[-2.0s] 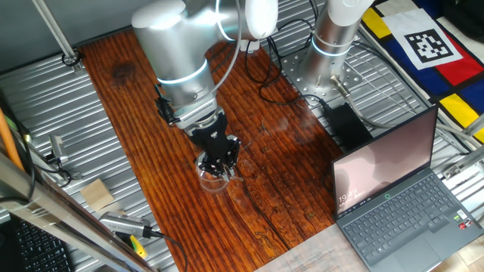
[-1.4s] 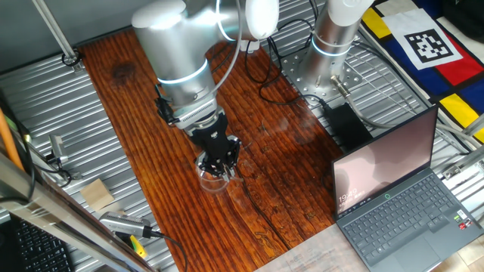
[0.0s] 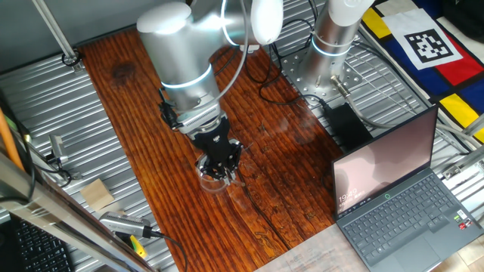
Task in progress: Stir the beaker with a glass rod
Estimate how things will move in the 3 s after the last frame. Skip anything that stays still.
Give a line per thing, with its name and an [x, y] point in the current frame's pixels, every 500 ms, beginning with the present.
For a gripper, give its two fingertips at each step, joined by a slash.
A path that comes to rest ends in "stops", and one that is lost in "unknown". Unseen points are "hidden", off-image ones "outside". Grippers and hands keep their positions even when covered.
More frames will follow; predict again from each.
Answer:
gripper: [231, 181]/[229, 182] [231, 181]/[229, 182] [233, 179]/[227, 184] [232, 172]/[225, 178] [230, 154]/[218, 163] [218, 140]/[216, 141] [211, 133]/[211, 133]

